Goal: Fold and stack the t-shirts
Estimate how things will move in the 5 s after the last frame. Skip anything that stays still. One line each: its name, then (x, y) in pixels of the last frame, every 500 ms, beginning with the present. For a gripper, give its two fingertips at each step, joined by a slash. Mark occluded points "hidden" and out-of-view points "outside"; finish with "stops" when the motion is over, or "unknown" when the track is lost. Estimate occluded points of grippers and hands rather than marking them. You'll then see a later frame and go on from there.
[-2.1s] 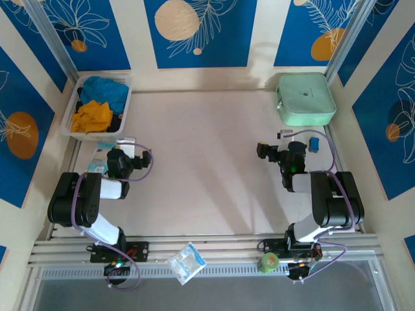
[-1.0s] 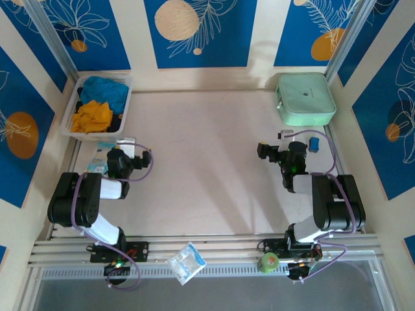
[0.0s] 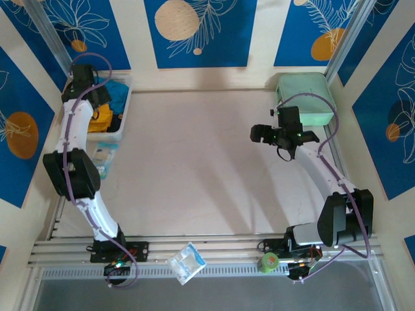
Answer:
teal t-shirt: (105, 93) (105, 93) (105, 93) (106, 93) (102, 70) (147, 99) (199, 146) (213, 165) (213, 165) (215, 162) (221, 160)
robot's left gripper: (86, 104)/(103, 97) (95, 93)/(111, 87) (105, 99)/(120, 95) (112, 96)/(113, 96) (92, 47)/(92, 47) (161, 80)/(161, 80) (215, 135)/(220, 137) (210, 139)/(232, 149) (157, 157)/(178, 156) (176, 158)/(176, 158) (161, 135)/(161, 135)
robot's right gripper: (257, 133)/(278, 135) (254, 139)/(273, 141) (250, 146)/(266, 147) (247, 148)/(262, 147) (250, 140)/(264, 140) (259, 137)/(275, 138) (265, 139)/(280, 143) (263, 144)/(279, 149) (225, 158)/(237, 159) (235, 156)/(235, 156) (260, 138)/(260, 138)

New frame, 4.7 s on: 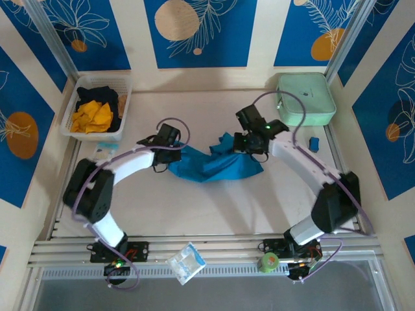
teal t-shirt: (217, 161) (224, 159) (231, 146) (233, 130) (220, 160) (221, 164) (221, 166) (221, 166) (220, 166) (215, 163) (212, 156)
robot's left gripper: (173, 154)/(173, 154) (153, 134)/(153, 134) (156, 138)/(156, 138) (165, 99)/(166, 99) (150, 157)/(170, 158) (144, 152)/(168, 153) (140, 158)/(162, 157) (145, 163)/(163, 161) (149, 162)/(159, 160) (153, 156)/(154, 156) (138, 128)/(138, 128)
robot's right gripper: (242, 148)/(242, 148) (268, 137)/(268, 137) (272, 135)/(272, 135) (274, 103)/(274, 103) (248, 161)/(256, 162) (245, 138)/(260, 140) (228, 133)/(240, 134) (233, 134)/(233, 134) (233, 129)/(233, 129) (236, 135)/(236, 135) (249, 120)/(249, 120)

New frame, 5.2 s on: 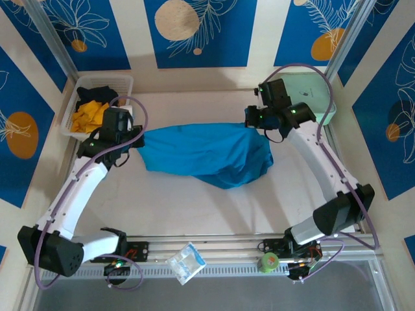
teal t-shirt: (211, 152) (207, 149) (200, 134) (207, 138) (208, 139) (208, 138) (207, 135) (219, 154) (211, 164) (205, 155) (204, 150)
robot's left gripper: (136, 133)/(137, 133) (131, 126)/(131, 126) (129, 99)/(130, 99) (132, 105)/(150, 105) (132, 142)/(153, 139) (151, 163)/(172, 162) (170, 154)/(170, 154) (153, 147)/(153, 147) (140, 150)/(141, 150) (156, 136)/(158, 136) (144, 134)/(166, 132)
robot's right gripper: (251, 118)/(251, 118) (249, 108)/(249, 108) (237, 87)/(237, 87) (234, 99)/(250, 98) (245, 146)/(262, 147) (245, 169)/(257, 172) (252, 166)/(252, 166) (261, 158)/(261, 158) (265, 133)/(265, 133) (257, 119)/(257, 119) (245, 117)/(259, 120)

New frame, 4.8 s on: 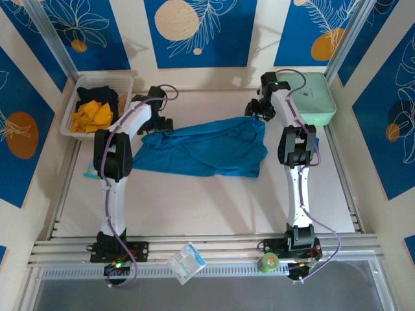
teal t-shirt: (204, 150) (204, 150) (204, 150) (205, 150) (210, 148) (210, 150) (210, 150) (210, 150) (211, 152) (212, 154) (213, 156)
robot's left gripper: (147, 133)/(168, 132) (139, 141)/(162, 139) (152, 158)/(171, 156) (157, 159)/(176, 157) (161, 172)/(179, 172) (161, 179)/(183, 179) (157, 151)/(173, 150) (155, 157)/(172, 156) (149, 144)/(162, 143) (141, 127)/(155, 129) (156, 159)/(165, 159)
robot's right gripper: (249, 116)/(259, 119) (231, 132)/(245, 132) (231, 136)/(241, 137) (234, 126)/(236, 126) (237, 106)/(237, 106) (227, 101)/(240, 98) (235, 114)/(243, 115) (235, 152)/(236, 152) (244, 169)/(244, 169) (262, 174)/(262, 174) (262, 171)/(262, 171)

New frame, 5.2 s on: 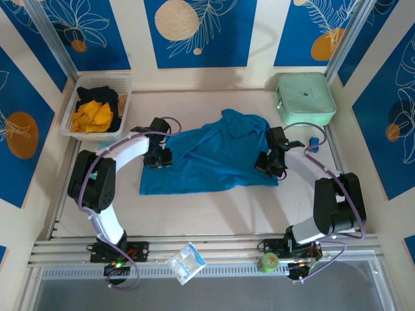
teal t-shirt: (213, 156) (213, 156) (213, 156) (213, 156) (209, 152) (207, 150) (207, 150) (207, 150) (207, 148) (206, 147) (204, 146)
robot's left gripper: (162, 166)/(168, 165) (165, 168)/(170, 167) (167, 164)/(170, 163) (168, 163)/(168, 163) (147, 91)/(154, 89) (148, 107)/(167, 104) (154, 160)/(172, 159) (157, 169)/(174, 167) (155, 169)/(171, 167) (150, 153)/(167, 155) (146, 154)/(164, 155)
robot's right gripper: (263, 170)/(263, 170) (263, 170)/(263, 170) (262, 171)/(263, 171) (262, 171)/(262, 171) (262, 172)/(262, 172) (262, 173)/(264, 174) (265, 182)/(277, 187) (265, 181)/(274, 185) (269, 169)/(269, 169) (262, 145)/(262, 145) (238, 121)/(248, 124)

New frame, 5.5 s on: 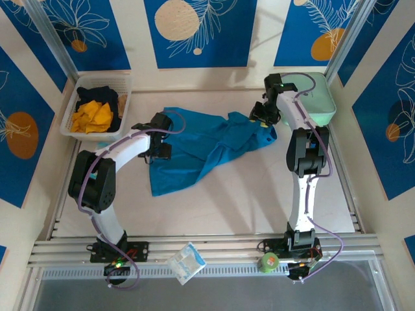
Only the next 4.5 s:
teal t-shirt: (203, 144) (203, 144) (203, 144) (203, 144) (207, 149) (212, 153) (216, 157) (216, 159) (210, 164) (210, 165)
robot's left gripper: (146, 154)/(164, 155) (146, 154)/(164, 155) (147, 154)/(164, 155) (147, 154)/(164, 156) (146, 158)/(162, 160) (147, 161)/(163, 162) (149, 160)/(165, 162) (145, 160)/(161, 162) (133, 171)/(150, 173) (132, 173)/(150, 175)
robot's right gripper: (253, 122)/(261, 125) (252, 125)/(259, 127) (252, 124)/(262, 128) (254, 126)/(260, 128) (259, 126)/(259, 126) (278, 172)/(278, 172) (278, 197)/(278, 197) (271, 180)/(283, 186) (273, 160)/(276, 161) (278, 164)/(278, 164)

